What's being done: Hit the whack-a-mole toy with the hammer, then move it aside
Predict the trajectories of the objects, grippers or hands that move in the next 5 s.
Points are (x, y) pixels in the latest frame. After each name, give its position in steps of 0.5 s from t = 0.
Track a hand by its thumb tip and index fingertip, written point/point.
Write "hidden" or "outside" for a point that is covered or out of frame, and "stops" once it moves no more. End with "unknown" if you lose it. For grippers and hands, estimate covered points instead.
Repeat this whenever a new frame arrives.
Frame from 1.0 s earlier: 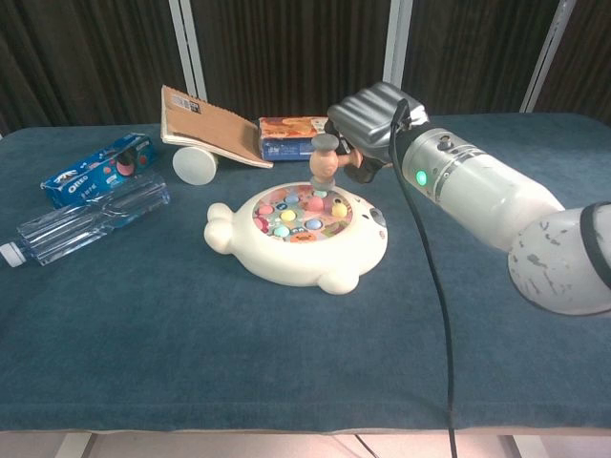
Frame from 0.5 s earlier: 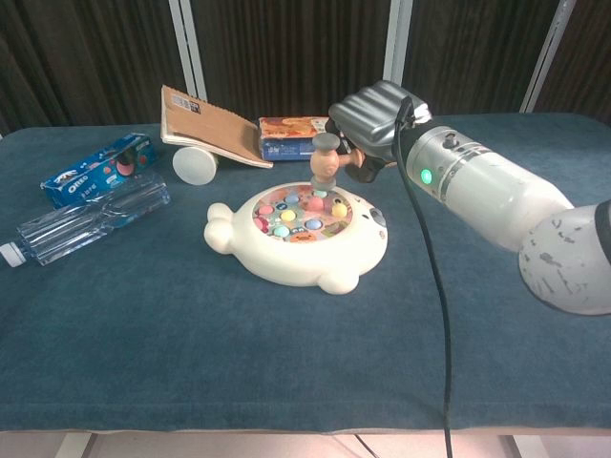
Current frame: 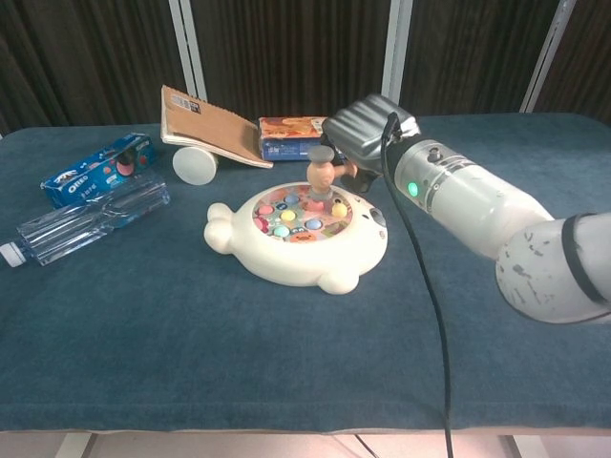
peach and gray toy hammer: (337, 172) (342, 165) (362, 158) (368, 176) (378, 169) (454, 171) (517, 202) (517, 222) (519, 226) stops
five-fingered robot hand: (344, 178)/(336, 159) (348, 172)/(341, 153) (369, 164)/(361, 145) (376, 183)/(367, 163) (386, 176)/(377, 156) (460, 181)/(458, 161) (522, 212)/(524, 193) (523, 232)/(524, 213) (526, 235)/(527, 216) (529, 232)/(519, 209) (539, 230)/(515, 192)

